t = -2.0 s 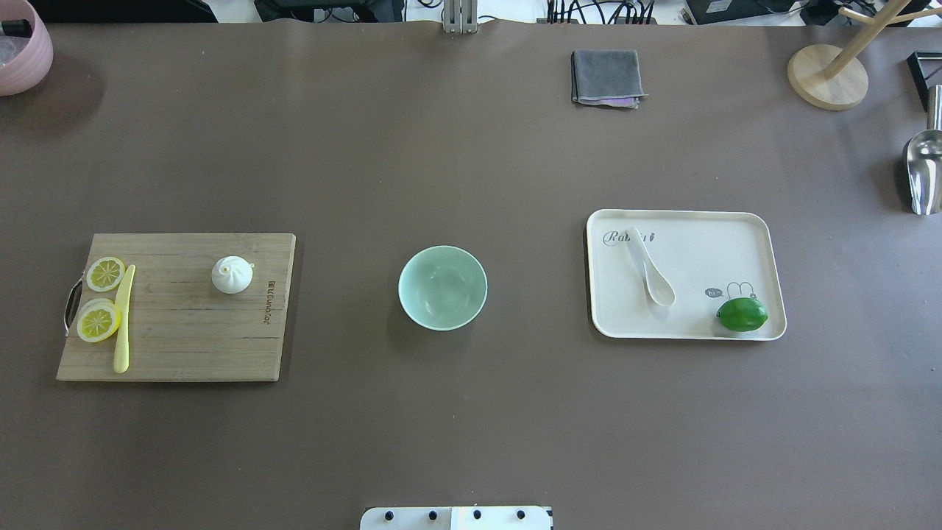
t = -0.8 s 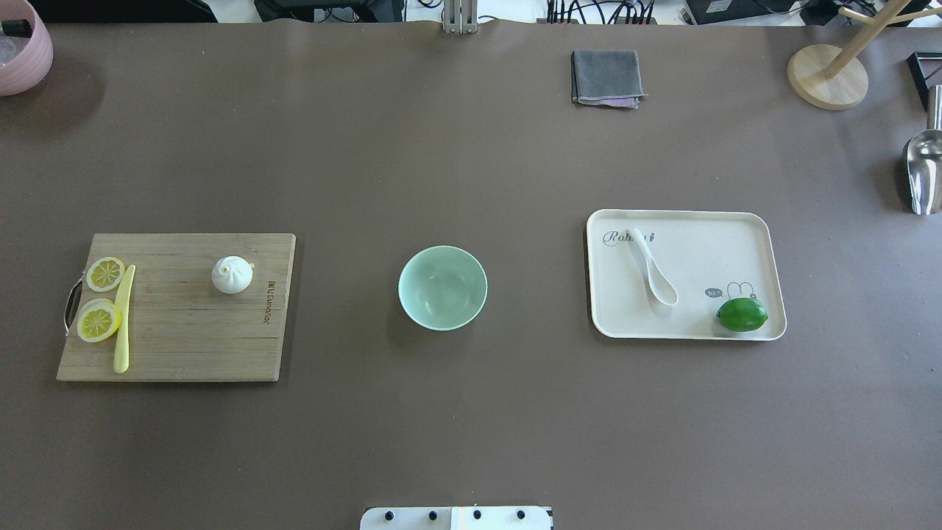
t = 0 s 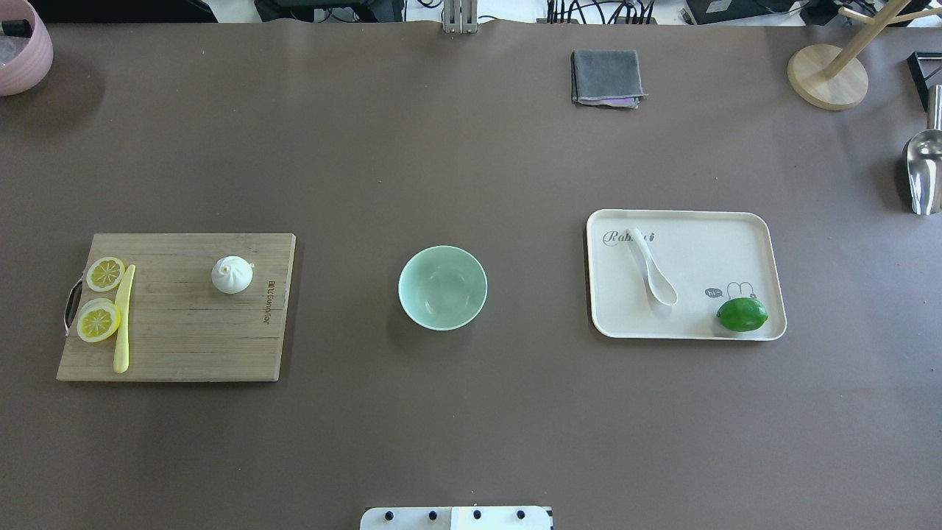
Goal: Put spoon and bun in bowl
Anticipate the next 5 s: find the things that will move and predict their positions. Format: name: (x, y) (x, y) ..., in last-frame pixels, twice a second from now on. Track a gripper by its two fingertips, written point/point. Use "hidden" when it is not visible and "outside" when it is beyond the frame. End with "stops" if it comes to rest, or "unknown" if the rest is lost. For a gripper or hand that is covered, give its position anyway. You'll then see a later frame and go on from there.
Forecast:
white ceramic spoon: (655, 272) (655, 272) (655, 272) (655, 272) (655, 272) (651, 273) (638, 266) (610, 244) (560, 243) (500, 253) (471, 280)
robot's left gripper: outside outside outside outside outside outside outside outside (6, 235)/(63, 227) (109, 250)/(163, 244) (171, 265)/(222, 263)
robot's right gripper: outside outside (879, 188)/(924, 184) (698, 224)/(744, 225) (637, 260)/(672, 258) (633, 268)/(658, 266) (639, 268)/(643, 267) (611, 244)/(615, 244) (561, 216)/(565, 217) (501, 240)/(505, 240) (470, 266)/(474, 267)

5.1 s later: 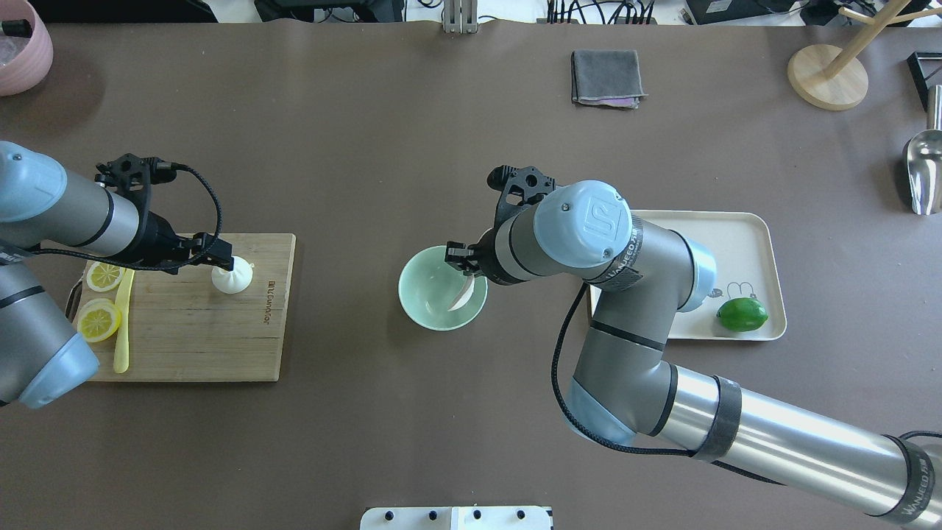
white steamed bun: (231, 274) (234, 274) (295, 269) (366, 263) (404, 272) (421, 290) stops
robot's left gripper: (178, 267)/(229, 265) (212, 273)/(253, 273) (253, 265)/(264, 264) (345, 252)/(352, 250) (394, 279)/(432, 269) (321, 253)/(373, 242) (78, 208)/(131, 213) outside outside stops
robot's right gripper: (468, 268)/(472, 268) (455, 258)/(461, 259) (450, 224)/(493, 234) (565, 196)/(616, 206) (644, 191)/(695, 199) (694, 177)/(744, 183) (807, 156)/(857, 156) (887, 157)/(938, 150) (908, 166)/outside stops

